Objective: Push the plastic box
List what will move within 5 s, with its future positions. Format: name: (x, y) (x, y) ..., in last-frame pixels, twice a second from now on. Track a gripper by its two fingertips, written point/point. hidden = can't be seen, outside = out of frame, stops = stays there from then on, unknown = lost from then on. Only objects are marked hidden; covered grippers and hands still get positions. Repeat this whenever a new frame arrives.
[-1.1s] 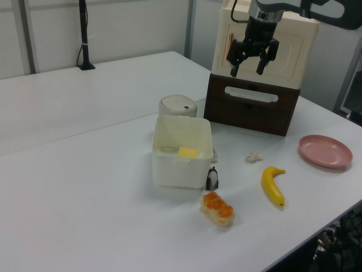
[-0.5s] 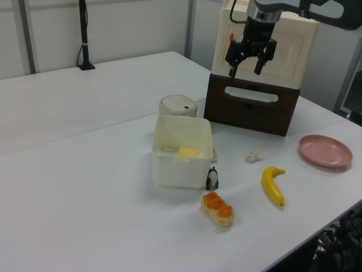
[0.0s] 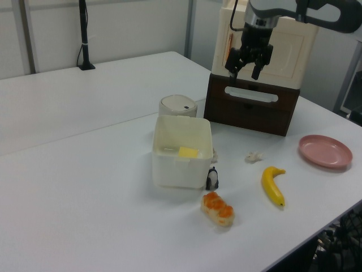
white plastic box: (182, 152) (182, 152) (182, 152) (182, 152) (182, 152) (182, 152) (182, 152) (182, 152) (180, 152) (173, 150) (167, 149)
yellow sponge: (188, 154) (188, 154) (188, 154) (188, 154) (188, 154) (188, 154) (188, 154) (188, 154) (187, 154) (181, 153) (176, 152)
gripper: (254, 79)/(233, 84) (249, 91)/(239, 101) (238, 107)/(234, 119) (233, 118)/(234, 131) (227, 126)/(230, 141) (223, 132)/(226, 146) (222, 133)/(225, 147) (218, 136)/(220, 151) (216, 135)/(215, 150) (210, 138)/(207, 153) (206, 134)/(203, 149)

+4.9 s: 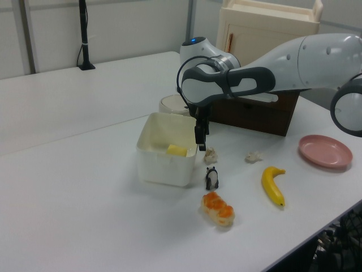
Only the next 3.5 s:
white plastic box: (168, 149) (165, 148) (157, 147) (152, 146) (148, 145) stops
yellow sponge: (176, 152) (174, 151) (167, 150) (162, 149) (157, 148) stops
gripper: (207, 135)/(203, 150) (205, 131)/(200, 146) (200, 132)/(193, 147) (197, 130)/(189, 146) (192, 129)/(181, 144) (194, 117)/(182, 132) (245, 81)/(224, 88) (256, 80)/(230, 81)

